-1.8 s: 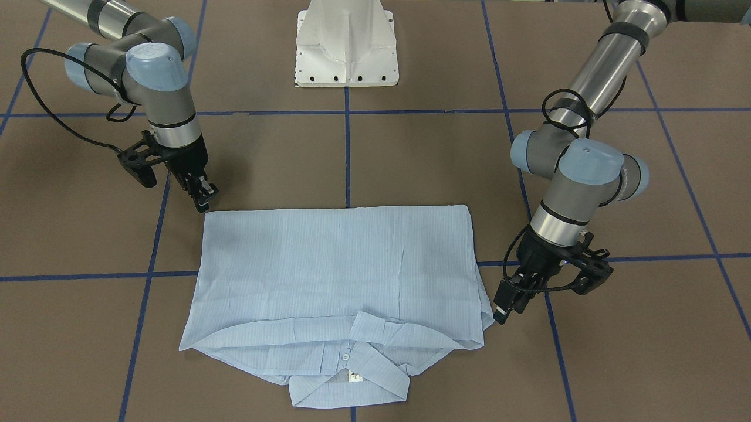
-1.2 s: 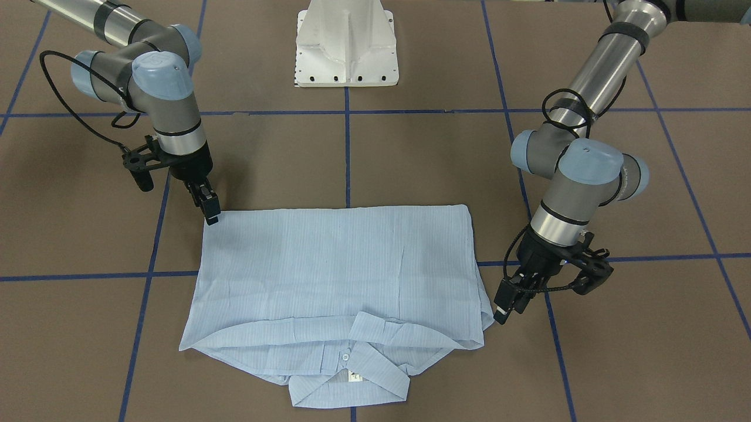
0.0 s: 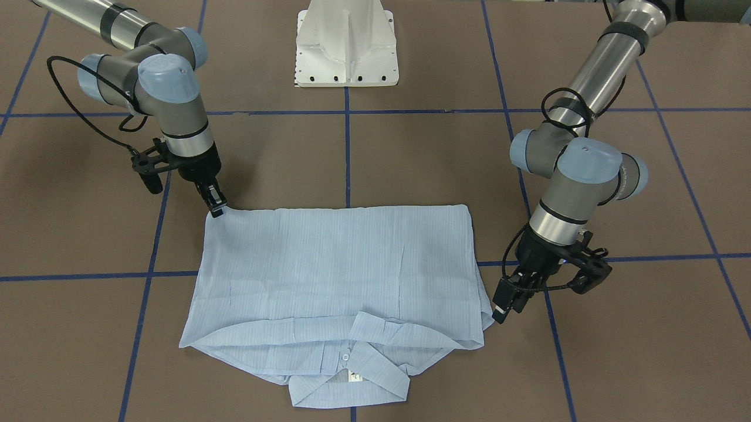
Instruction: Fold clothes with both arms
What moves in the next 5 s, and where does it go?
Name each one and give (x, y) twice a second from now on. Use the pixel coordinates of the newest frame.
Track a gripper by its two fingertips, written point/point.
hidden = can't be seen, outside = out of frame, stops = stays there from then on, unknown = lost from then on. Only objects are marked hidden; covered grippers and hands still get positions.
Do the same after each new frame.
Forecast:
light blue collared shirt: (339, 293) (313, 249) (289, 196) (278, 169) (278, 169) (278, 170) (278, 170) (289, 176) (315, 190) (334, 208) (350, 227)
robot's left gripper: (515, 311)/(497, 321) (508, 304)/(490, 312) (489, 241)/(473, 245) (447, 171)/(431, 175) (408, 153)/(390, 160) (403, 155)/(385, 163) (406, 160)/(390, 167) (404, 169)/(400, 171) (427, 210)/(427, 210) (457, 313)/(456, 313) (477, 288)/(458, 294)
robot's right gripper: (217, 215)/(217, 215) (219, 153)/(219, 152) (228, 65)/(228, 65) (240, 41)/(230, 34) (252, 81)/(228, 62) (246, 113)/(220, 95) (248, 126)/(222, 108) (248, 130)/(222, 111) (248, 131)/(222, 112) (247, 138)/(222, 120) (277, 141)/(252, 124)

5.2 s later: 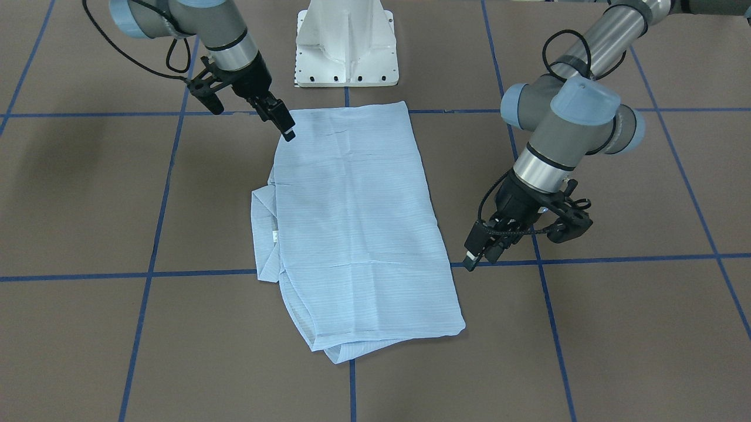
robot's left gripper: (488, 263)/(467, 270) (501, 234)/(481, 239) (501, 231)/(481, 237) (501, 232)/(481, 238) (501, 232)/(481, 239) (501, 232)/(481, 239) (500, 232)/(480, 238) (457, 184)/(440, 191) (421, 119)/(406, 126) (410, 101)/(396, 109) (405, 103)/(393, 109)
robot's right gripper: (290, 139)/(268, 121) (310, 135)/(294, 115) (314, 139)/(299, 118) (312, 134)/(297, 114) (310, 133)/(296, 113) (306, 131)/(298, 119) (304, 122)/(304, 122) (302, 118)/(302, 117) stops

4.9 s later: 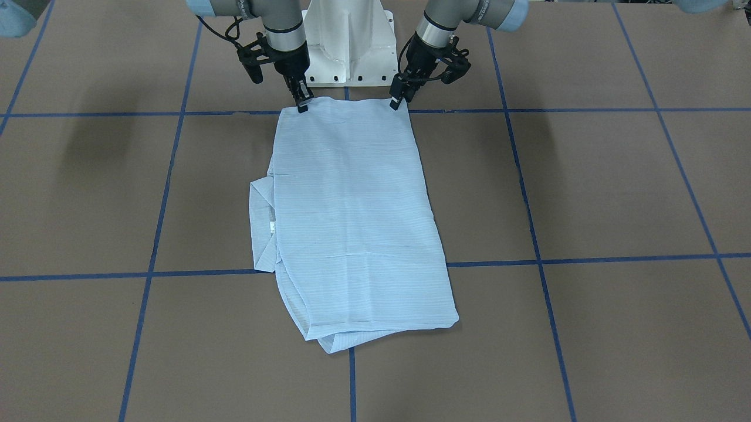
light blue collared shirt: (353, 226) (353, 226) (353, 228) (353, 229) (354, 240) (355, 264) (356, 268) stops
robot's left gripper: (405, 102)/(393, 109) (400, 106)/(398, 108) (390, 88)/(390, 88) (396, 85)/(396, 85) (419, 139)/(419, 139) (444, 213)/(444, 213) (454, 265)/(454, 265) (468, 304)/(467, 305) (496, 320)/(481, 333) (515, 296)/(487, 309) (566, 251)/(530, 249)
robot's right gripper: (303, 112)/(303, 112) (303, 112)/(303, 112) (303, 109)/(303, 109) (292, 121)/(292, 121) (289, 164)/(289, 163) (306, 233)/(306, 232) (324, 287)/(324, 287) (327, 314)/(327, 313) (331, 359)/(312, 324) (302, 352)/(275, 314) (198, 310)/(163, 285)

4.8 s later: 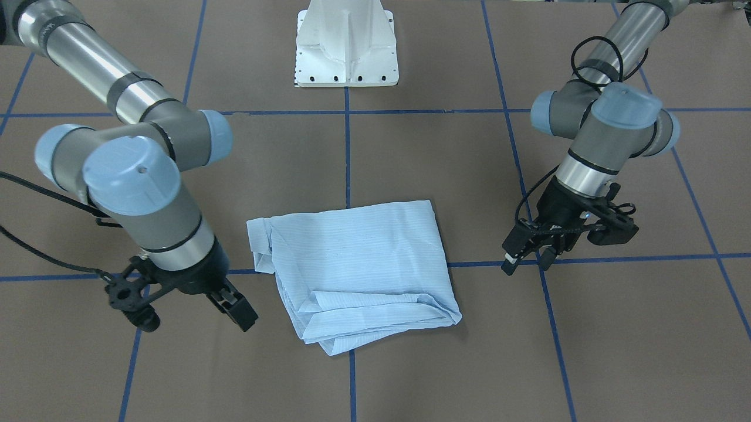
robot's left gripper: (538, 271)/(505, 275) (631, 220)/(590, 209) outside/(711, 185) outside outside/(749, 159) outside/(750, 151) outside/(749, 149) outside outside/(750, 154) stops
robot's right gripper: (252, 327)/(219, 296) (99, 284)/(58, 268) outside outside outside outside outside outside outside outside outside

